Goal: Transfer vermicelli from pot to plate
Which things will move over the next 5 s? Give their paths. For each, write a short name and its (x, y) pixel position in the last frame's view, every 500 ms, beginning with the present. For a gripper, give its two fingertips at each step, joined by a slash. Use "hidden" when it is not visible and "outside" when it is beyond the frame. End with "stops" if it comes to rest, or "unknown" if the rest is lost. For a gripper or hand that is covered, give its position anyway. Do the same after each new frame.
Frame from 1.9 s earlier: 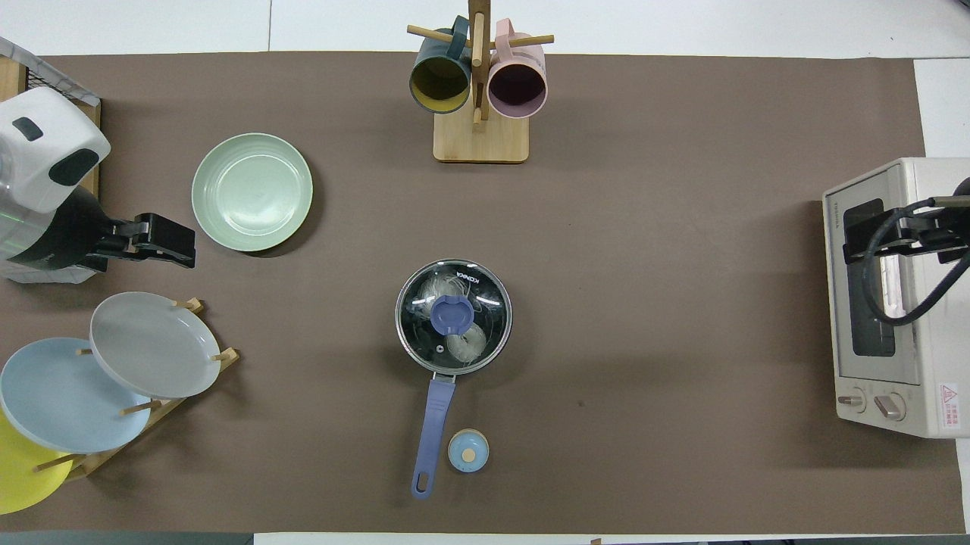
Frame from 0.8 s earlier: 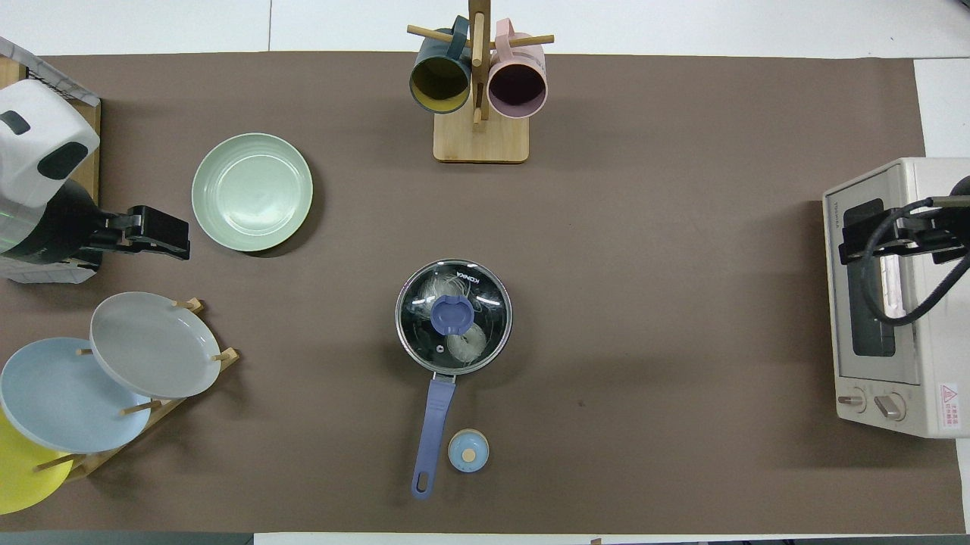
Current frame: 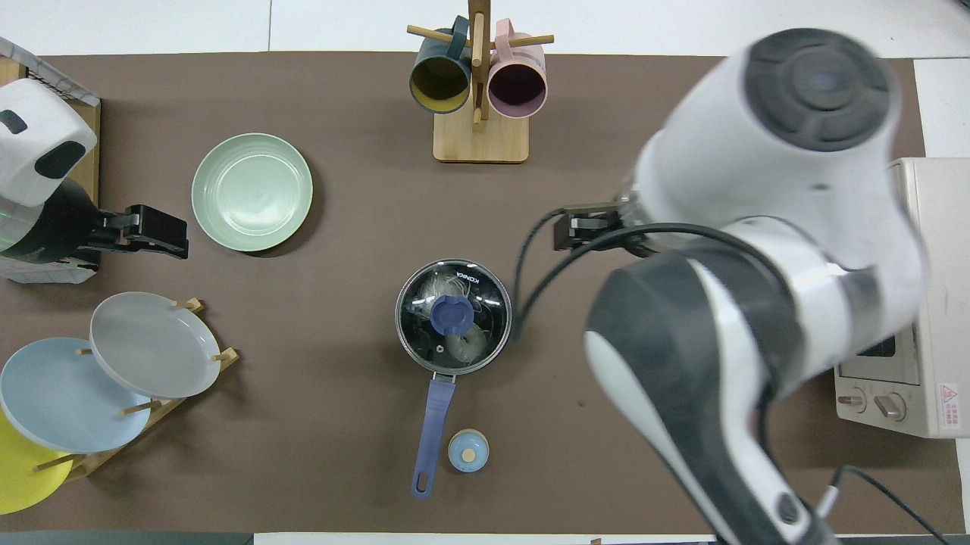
glass lid with blue knob: (453, 316) hidden hidden hidden hidden hidden hidden hidden (605, 233) (684, 215) (702, 229)
robot's left gripper: (177, 246)/(94, 252) (174, 241)/(91, 247) (172, 239)/(89, 245) (171, 237)/(88, 244) (173, 226)/(90, 232) (175, 219)/(93, 226) (186, 221)/(105, 226) (197, 224)/(117, 227) (327, 240)/(255, 235) (447, 278)/(388, 272) (462, 302)/(405, 296)
robot's right gripper: (653, 246)/(577, 247) (492, 278)/(426, 276) (488, 288)/(427, 286) (486, 298)/(425, 297) (480, 310)/(423, 311) (476, 313)/(433, 313) (476, 312)/(434, 313) (532, 270)/(486, 273) (634, 225)/(589, 234) (724, 197)/(681, 209) (725, 218)/(687, 231)

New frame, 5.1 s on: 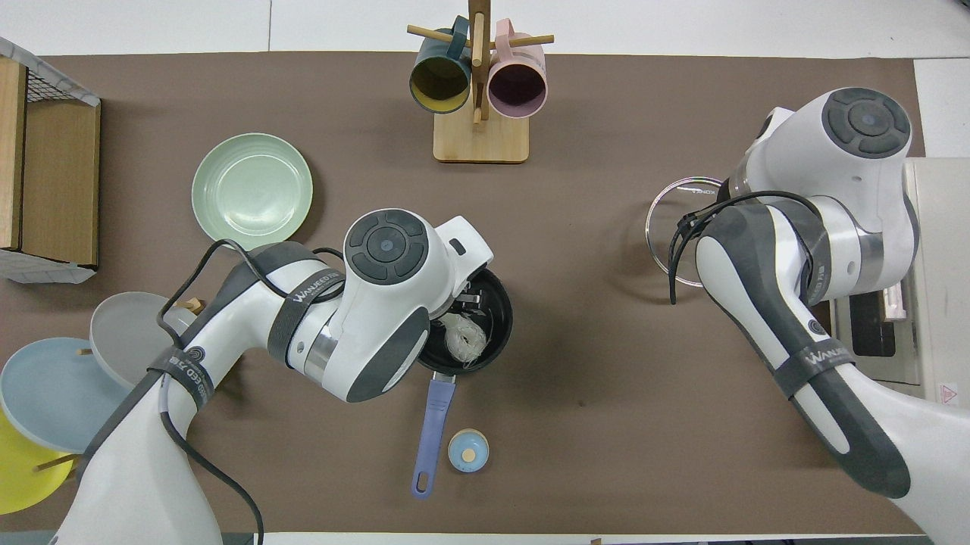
glass lid with blue knob: (702, 233) (701, 244) (698, 252) stops
white vermicelli bundle: (455, 316) (455, 316) (454, 317) (436, 310) (389, 285) (335, 250) (277, 210) (245, 188) stops
robot's left gripper: (464, 304)/(407, 298) (478, 319)/(423, 315) (476, 318)/(429, 314) (451, 308)/(438, 307) (413, 293)/(400, 293) (259, 213)/(245, 214) (225, 168)/(214, 169) (240, 179)/(229, 179) (247, 181)/(223, 180) (210, 175)/(144, 173) (161, 233)/(82, 231)
robot's right gripper: (727, 219)/(689, 233) (731, 232)/(695, 244) (723, 240)/(688, 252) (727, 239)/(684, 255) (770, 221)/(712, 240) (894, 252)/(813, 267) (904, 250)/(823, 261) (915, 239)/(833, 249) (920, 249)/(838, 258) (928, 248)/(846, 256) (955, 247)/(870, 253)

